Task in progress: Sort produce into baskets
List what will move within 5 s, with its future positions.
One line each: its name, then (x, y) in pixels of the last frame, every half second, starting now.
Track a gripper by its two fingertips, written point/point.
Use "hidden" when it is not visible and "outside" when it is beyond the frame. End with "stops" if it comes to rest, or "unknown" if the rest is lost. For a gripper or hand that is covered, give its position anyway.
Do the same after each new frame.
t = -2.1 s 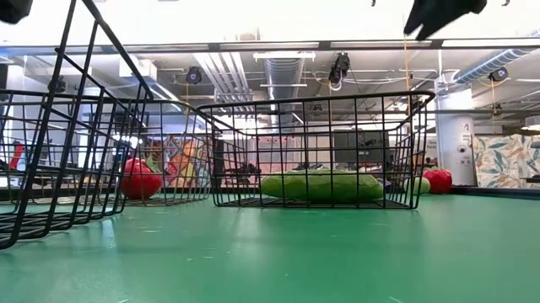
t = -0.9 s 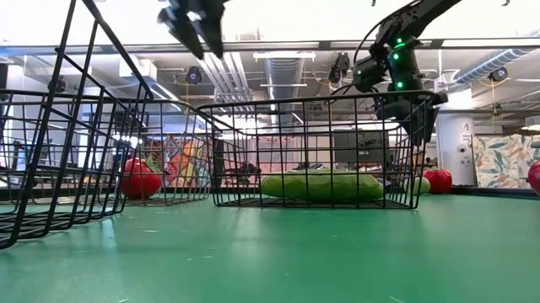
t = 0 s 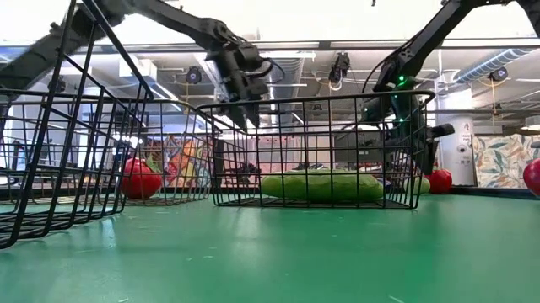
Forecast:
light green fruit: (417, 185) (387, 186) hidden hidden hidden hidden hidden hidden hidden (337, 77) (441, 75)
robot's left gripper: (248, 132)/(258, 128) (254, 150)/(265, 146) (265, 148)/(274, 142) (275, 131)/(284, 123) (303, 82)/(308, 65) (297, 56)/(299, 33) (269, 47)/(269, 22) (250, 51)/(238, 22) (241, 51)/(229, 24) (283, 39)/(274, 0) (314, 44)/outside
robot's right gripper: (422, 173)/(422, 173) (384, 182)/(384, 182) (352, 191)/(352, 191) (340, 188)/(340, 188) (339, 163)/(339, 163) (320, 153)/(330, 162) (312, 160)/(332, 170) (316, 177)/(338, 184) (319, 179)/(331, 183) (331, 77)/(340, 82) (459, 5)/(455, 32)

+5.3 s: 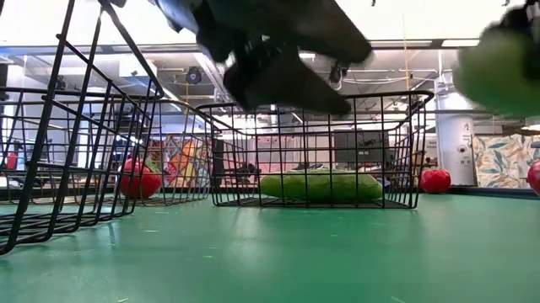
light green fruit: (504, 74) (477, 145) (450, 202) (414, 203) hidden hidden (1, 122) (2, 178) (1, 193) stops
black wire basket: (71, 130) (79, 129) (86, 128) (84, 128) (84, 128) (84, 128) (83, 126) (83, 127) (81, 128) stops
robot's left gripper: (350, 107)/(368, 57) (438, 202)/(519, 196) (439, 199)/(522, 205) (417, 209)/(461, 219) outside outside outside outside outside outside outside
robot's right gripper: outside/(519, 64) outside outside/(518, 132) outside/(519, 76) outside (500, 39)/(482, 55) (486, 83)/(479, 84) outside/(537, 127) outside/(531, 144) outside/(537, 154) outside/(536, 161)

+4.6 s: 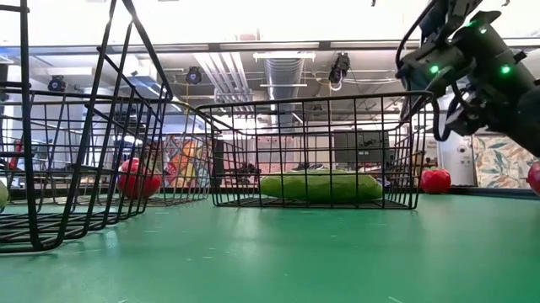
red tomato: (537, 177) hidden hidden hidden hidden (520, 152) hidden hidden (530, 175) stops
robot's right gripper: outside/(538, 156) outside/(533, 161) outside outside outside (510, 144)/(495, 146) outside/(525, 110) outside outside/(528, 156) outside/(513, 116) outside/(503, 22)

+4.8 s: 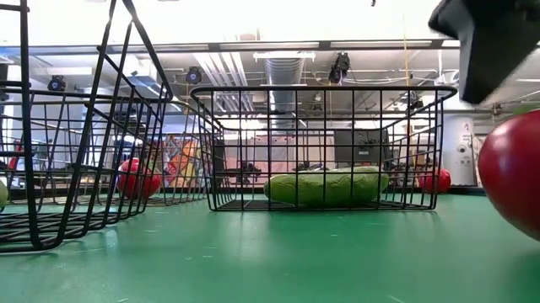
red tomato: (529, 175) (532, 173) (536, 170) (528, 175) (521, 178) (513, 180) (501, 177) (489, 174) (445, 141) (363, 86) (233, 48)
robot's left gripper: outside outside (465, 26)/outside (483, 129)/outside (484, 159)/outside (485, 185)/outside (490, 158)/outside (470, 169)/outside (440, 207)/outside (362, 78)/(422, 74) (232, 52)/(247, 69)
robot's right gripper: outside/(502, 63) outside outside outside outside/(538, 148) outside/(525, 154) outside/(522, 155) outside/(508, 147) outside/(513, 143) outside outside

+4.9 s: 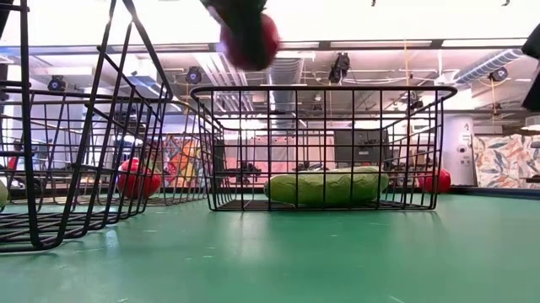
red tomato: (250, 41) (166, 74) (97, 108) (90, 153) (86, 180) stops
robot's left gripper: (248, 51)/(266, 66) (154, 54)/(171, 60) (85, 124)/(115, 124) (77, 169)/(107, 173) (65, 183)/(92, 198) (71, 173)/(95, 191) (81, 141)/(101, 157) (128, 91)/(144, 99) (120, 64)/(136, 71) (103, 80)/(119, 91) (96, 81)/(110, 91)
robot's right gripper: outside outside outside/(512, 76) outside/(512, 66) outside/(512, 64) outside/(509, 66) outside outside (384, 54)/(405, 58) (398, 126)/(420, 121) (405, 163)/(430, 154)

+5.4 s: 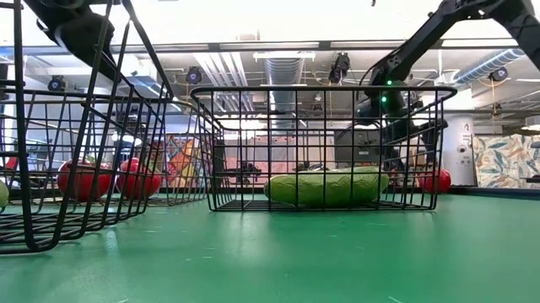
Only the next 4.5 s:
red tomato: (435, 181) (435, 181) (435, 181) (438, 182) (434, 181) (424, 162) (416, 100) (408, 38) (432, 12) (451, 98)
robot's left gripper: (104, 74)/(118, 83) (91, 81)/(105, 85) (89, 110)/(97, 101) (93, 117)/(99, 109) (107, 111)/(113, 102) (117, 110)/(122, 100) (112, 102)/(113, 85) (107, 88)/(113, 65) (120, 78)/(133, 59) (123, 82)/(134, 60)
robot's right gripper: (402, 171)/(428, 162) (411, 175)/(434, 164) (412, 179)/(438, 166) (422, 191)/(449, 178) (419, 190)/(444, 178) (413, 172)/(430, 159) (354, 75)/(373, 80) outside outside/(406, 5) (458, 40)/(427, 97)

